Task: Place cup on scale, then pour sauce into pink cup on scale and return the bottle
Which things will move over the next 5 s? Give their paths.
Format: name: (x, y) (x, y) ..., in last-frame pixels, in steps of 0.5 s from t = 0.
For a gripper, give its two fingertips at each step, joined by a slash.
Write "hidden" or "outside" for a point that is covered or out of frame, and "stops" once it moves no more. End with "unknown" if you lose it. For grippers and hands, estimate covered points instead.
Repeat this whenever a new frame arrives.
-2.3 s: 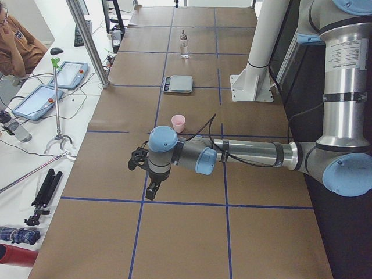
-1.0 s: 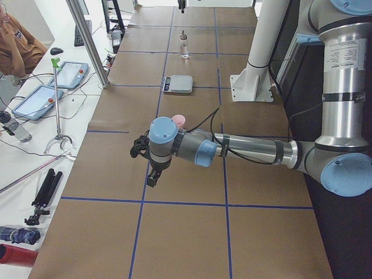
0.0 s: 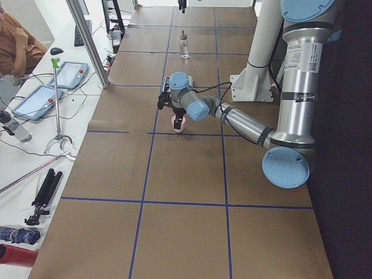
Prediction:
pink cup: (178, 123) (179, 123) (179, 123) (179, 123) (179, 123) (180, 106) (182, 87) (183, 73) (181, 76) stops
robot's left gripper: (179, 128)/(183, 115) (173, 129)/(177, 117) (173, 130)/(177, 119) (175, 130)/(178, 122) (177, 126)/(178, 126) (179, 106)/(179, 106) (186, 79)/(186, 79) (182, 78)/(182, 77) (180, 78)/(181, 78) stops

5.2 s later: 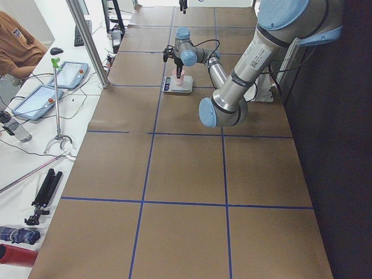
robot's left gripper: (179, 78)/(180, 75) (179, 70)/(181, 63) (174, 69)/(175, 62) (172, 69)/(173, 62) (170, 71)/(171, 65) (164, 81)/(165, 74) (158, 95)/(160, 88) (152, 109)/(155, 103) stops
robot's right gripper: (186, 15)/(183, 12) (185, 18)/(182, 15) (188, 26)/(186, 24) (196, 31)/(193, 29) (199, 43)/(195, 40) (199, 47)/(196, 44) (197, 46)/(195, 42) (195, 46)/(193, 41) (193, 48)/(192, 43) (192, 51)/(191, 45) (191, 52)/(190, 46)

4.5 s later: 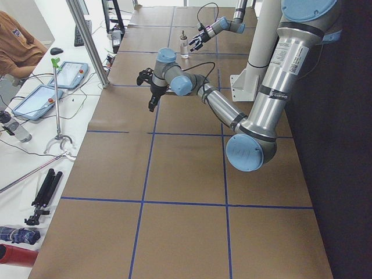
robot's right gripper: (192, 51)/(191, 45) (191, 52)/(190, 46) (190, 53)/(189, 47) (189, 52)/(188, 46) (187, 51)/(187, 45) (186, 51)/(185, 45) (184, 51)/(184, 45) (182, 51)/(182, 46) (181, 50)/(181, 45) (179, 48)/(178, 43) (180, 51)/(179, 44)

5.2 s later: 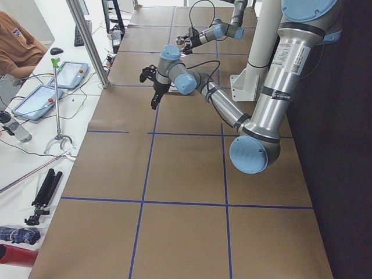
robot's right gripper: (179, 53)/(179, 45) (180, 56)/(179, 48) (182, 57)/(180, 48) (181, 58)/(179, 49) (179, 58)/(177, 49) (178, 58)/(175, 50) (176, 58)/(173, 50) stops

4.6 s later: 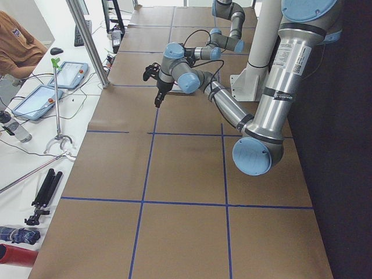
robot's right gripper: (174, 57)/(171, 50) (174, 57)/(171, 50) (174, 56)/(171, 49) (174, 55)/(172, 47) (175, 59)/(172, 50) (177, 60)/(175, 52) (182, 53)/(180, 45) (185, 47)/(183, 41) stops

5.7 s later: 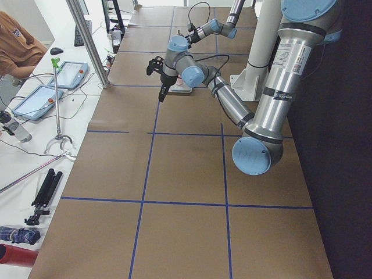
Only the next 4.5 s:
robot's right gripper: (180, 50)/(180, 45) (180, 50)/(180, 46) (180, 50)/(180, 46) (181, 51)/(181, 45) (181, 50)/(181, 43) (182, 49)/(182, 42) (186, 48)/(186, 42) (190, 49)/(189, 42) (195, 46)/(193, 40) (198, 44)/(196, 38)

